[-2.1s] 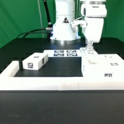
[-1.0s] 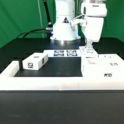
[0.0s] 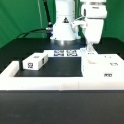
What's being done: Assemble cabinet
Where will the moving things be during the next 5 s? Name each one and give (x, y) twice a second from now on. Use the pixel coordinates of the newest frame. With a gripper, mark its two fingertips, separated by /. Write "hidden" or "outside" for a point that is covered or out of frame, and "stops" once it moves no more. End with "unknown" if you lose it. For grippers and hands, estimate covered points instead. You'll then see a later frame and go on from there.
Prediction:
white cabinet door: (89, 52) (89, 52) (89, 52) (89, 52) (89, 52) (89, 52) (89, 52) (90, 53) (91, 54) (92, 55) (94, 57)
gripper: (89, 50)/(88, 49) (89, 49)/(89, 49) (88, 49)/(88, 49) (88, 49)/(88, 49) (88, 48)/(88, 48) (88, 49)/(87, 49) (88, 50)/(88, 49) (90, 51)/(89, 50) (90, 52)/(90, 51) (91, 52)/(90, 51) (94, 55)/(93, 54)

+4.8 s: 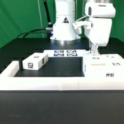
white cabinet door: (93, 56) (95, 58) (96, 60) stops
gripper: (93, 54)/(92, 53) (95, 57)/(95, 56) (97, 58)/(96, 58) (96, 59)/(96, 58) (93, 59)/(87, 54) (83, 44)/(86, 43) (84, 43)/(88, 42) (78, 47)/(92, 45) (77, 47)/(96, 46) (85, 52)/(108, 51) (85, 55)/(107, 54)

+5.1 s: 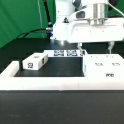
white cabinet door: (96, 60) (96, 60) (96, 60) (96, 60) (96, 60) (96, 60) (96, 59) (96, 57) (95, 55) (96, 53) (98, 52)
white cabinet door: (113, 60) (113, 60) (113, 60) (113, 60) (113, 60) (113, 60) (113, 59) (112, 57) (112, 54) (114, 52) (115, 51)
white cabinet body: (104, 65) (104, 65) (104, 65) (104, 65) (104, 65) (104, 65) (104, 65) (104, 63) (103, 60) (104, 57) (105, 56)
gripper: (85, 55)/(107, 54) (84, 63)/(106, 62) (83, 65)/(105, 64) (85, 66)/(107, 65) (87, 66)/(109, 65) (89, 67)/(111, 66) (94, 67)/(103, 66) (99, 67)/(99, 67) (98, 58)/(98, 58) (99, 45)/(99, 45) (101, 39)/(102, 39)

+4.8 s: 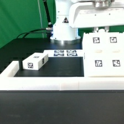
white cabinet door: (97, 52) (98, 52) (96, 54) (97, 62) (96, 61) stops
white cabinet door: (115, 51) (116, 51) (114, 54) (116, 62) (115, 61) stops
white cabinet body: (104, 56) (105, 55) (103, 55) (105, 59) stops
gripper: (101, 40)/(101, 40) (101, 40)/(101, 40) (100, 33)/(100, 33) (101, 32)/(101, 32) (99, 32)/(103, 32) (82, 34)/(104, 33) (46, 41)/(68, 40) (47, 41)/(69, 40) (25, 44)/(48, 44) (24, 46)/(46, 46) (26, 48)/(47, 50)

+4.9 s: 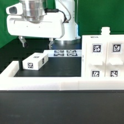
white cabinet top block: (36, 61) (36, 61) (36, 61) (38, 58) (40, 55) (51, 45) (69, 32) (77, 26) (88, 20) (96, 19) (102, 20)
gripper: (27, 47)/(47, 49) (24, 53)/(44, 55) (25, 58)/(45, 60) (28, 60)/(42, 61) (29, 59)/(43, 61) (43, 41)/(58, 42) (65, 25)/(82, 25) (67, 26)/(84, 26) (77, 20)/(96, 19) (81, 18)/(101, 18) (90, 20)/(111, 20)

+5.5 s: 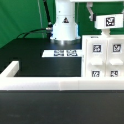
white cabinet door: (96, 61) (96, 61) (96, 61) (97, 61) (97, 61) (96, 61) (96, 62) (97, 62) (97, 62) (98, 62) (100, 62)
white cabinet door: (115, 61) (115, 61) (115, 61) (116, 61) (116, 61) (115, 61) (115, 62) (116, 62) (116, 62) (116, 62) (119, 62)
white cabinet body: (104, 58) (104, 58) (104, 58) (105, 58) (104, 58) (104, 58) (104, 58) (104, 58) (105, 59) (105, 59) (107, 59)
white cabinet top block: (109, 22) (108, 22) (105, 22) (106, 21) (106, 22) (106, 25) (107, 27) (107, 27) (107, 27) (106, 27) (108, 27)
gripper: (96, 20)/(118, 20) (95, 21)/(117, 20) (92, 21)/(114, 20) (93, 21)/(115, 20) (94, 21)/(116, 21) (94, 22)/(115, 22) (95, 26)/(116, 26) (95, 26)/(117, 25) (95, 26)/(117, 25) (96, 26)/(116, 25) (100, 26)/(114, 26)

